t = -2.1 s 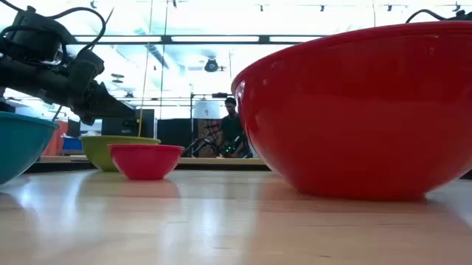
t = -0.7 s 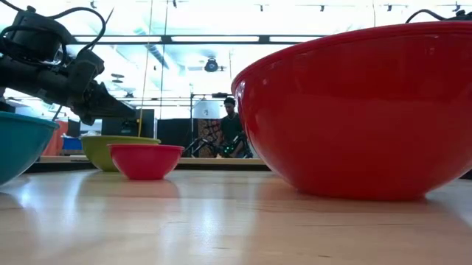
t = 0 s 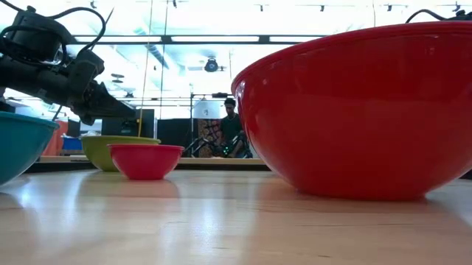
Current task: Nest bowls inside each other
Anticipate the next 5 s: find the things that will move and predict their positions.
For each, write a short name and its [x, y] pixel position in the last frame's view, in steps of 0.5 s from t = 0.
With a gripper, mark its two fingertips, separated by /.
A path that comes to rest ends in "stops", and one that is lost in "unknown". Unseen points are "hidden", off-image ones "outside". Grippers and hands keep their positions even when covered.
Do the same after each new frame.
orange bowl: hidden hidden hidden hidden hidden hidden hidden hidden hidden [316, 22] [330, 41]
robot's left gripper: [134, 116]/[134, 116] [141, 93]/[141, 93] [140, 51]/[140, 50] [136, 49]/[136, 49] [136, 49]/[136, 49] [136, 47]/[136, 47] [144, 61]/[145, 56] [157, 68]/[164, 57] [158, 72]/[165, 61] stops
robot's right gripper: [350, 102]/[354, 111] [350, 102]/[354, 111] [349, 101]/[353, 110] [351, 63]/[352, 75] [328, 68]/[330, 75] [329, 94]/[339, 101] [346, 132]/[362, 137] [345, 160]/[352, 161] [338, 133]/[338, 133] [313, 64]/[313, 65] [318, 76]/[318, 77]

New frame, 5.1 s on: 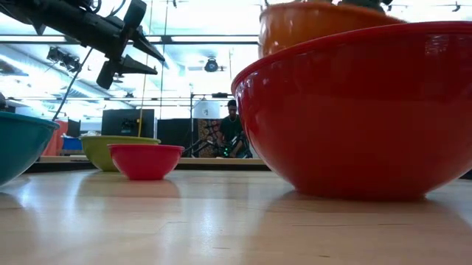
olive green bowl: [120, 153] [120, 153] [120, 153] [120, 153] [120, 153] [120, 153] [120, 153] [115, 153] [131, 131] [179, 77] [280, 44]
robot's left gripper: [158, 72]/[165, 60] [158, 74]/[165, 62] [146, 74]/[155, 65] [87, 92]/[101, 88] [85, 120]/[101, 117] [96, 128]/[101, 127] [105, 143]/[102, 147] [105, 155]/[103, 157] [121, 142]/[121, 142] [188, 66]/[188, 66] [290, 15]/[290, 15]
robot's right gripper: [319, 87]/[319, 87] [327, 101]/[324, 106] [316, 61]/[313, 72] [294, 60]/[295, 70] [273, 44]/[274, 56] [277, 48]/[279, 59] [273, 45]/[275, 57] [273, 45]/[275, 57] [286, 53]/[288, 65] [308, 69]/[309, 78] [339, 89]/[342, 97]

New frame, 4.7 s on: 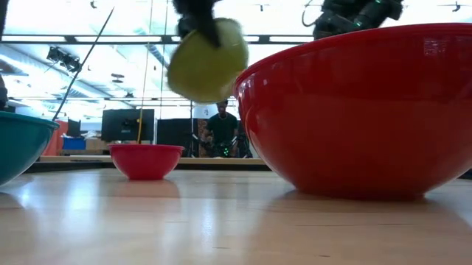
olive green bowl: [207, 61] [328, 33] [364, 31] [348, 44] [357, 56] [358, 61] [354, 64] hidden hidden hidden hidden
robot's left gripper: [221, 46]/[221, 46] outside [336, 20]/[336, 20] [336, 17]/[331, 11] [333, 25]/outside [316, 36]/[315, 10] [285, 75]/[279, 55] [310, 35]/[309, 10] [291, 36]/[288, 11] [150, 33]/outside [80, 73]/[45, 51]
robot's right gripper: [318, 76]/[319, 85] [349, 87]/[353, 94] [356, 76]/[360, 84] [356, 76]/[359, 85] [356, 77]/[359, 85] [351, 80]/[355, 88] [349, 81]/[353, 89] [348, 80]/[352, 88] [354, 95]/[357, 104] [354, 90]/[358, 99] [354, 85]/[357, 94]

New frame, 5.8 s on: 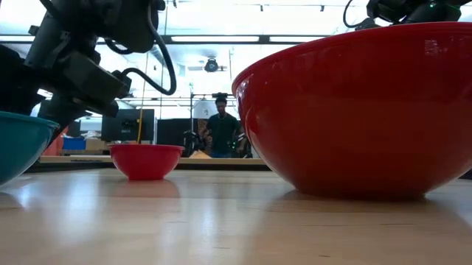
teal bowl: [10, 148] [51, 80] [181, 37] [326, 40] hidden hidden hidden hidden hidden hidden hidden
small pink bowl: [146, 161] [146, 161] [146, 161] [146, 161] [146, 161] [146, 161] [146, 161] [147, 161] [148, 161] [189, 125] [266, 80]
robot's left gripper: [35, 153]/[7, 150] [48, 126]/[47, 126] [178, 63]/[178, 62] [309, 55]/[310, 55] [314, 120]/[315, 120] [305, 112]/[322, 100] [247, 91]/[250, 87] [162, 131]/[166, 130] [137, 160]/[142, 160] [145, 158]/[145, 157] [240, 83]/[241, 83]
robot's right gripper: [353, 85]/[357, 94] [351, 85]/[356, 94] [347, 91]/[352, 99] [356, 97]/[361, 105] [354, 96]/[359, 104] [353, 95]/[359, 104] [353, 95]/[359, 104] [350, 93]/[356, 102] [349, 93]/[355, 101] [347, 91]/[353, 100] [345, 95]/[351, 104]

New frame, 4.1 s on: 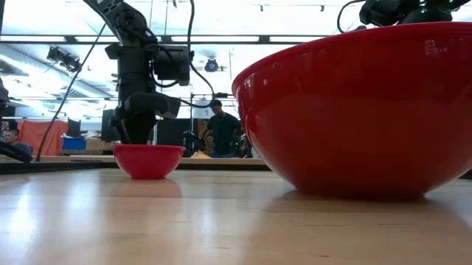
small pink bowl: [148, 161] [199, 115] [289, 71] hidden hidden hidden hidden hidden hidden hidden hidden
robot's left gripper: [135, 162]/[139, 161] [161, 146]/[161, 146] [259, 79]/[259, 79] [321, 91]/[322, 90] [334, 112]/[338, 111] [319, 87]/[329, 82] [316, 64]/[322, 61] [286, 40]/[289, 37] [263, 48]/[268, 43] [177, 60]/[181, 52] [138, 91]/[139, 82]
robot's right gripper: [349, 92]/[355, 101] [347, 91]/[353, 100] [345, 98]/[351, 106] [347, 95]/[352, 103] [348, 95]/[354, 103] [352, 85]/[357, 93] [371, 48]/[375, 59] [397, 33]/[398, 47] [375, 47]/[376, 62] [369, 86]/[374, 100] [370, 94]/[376, 106]

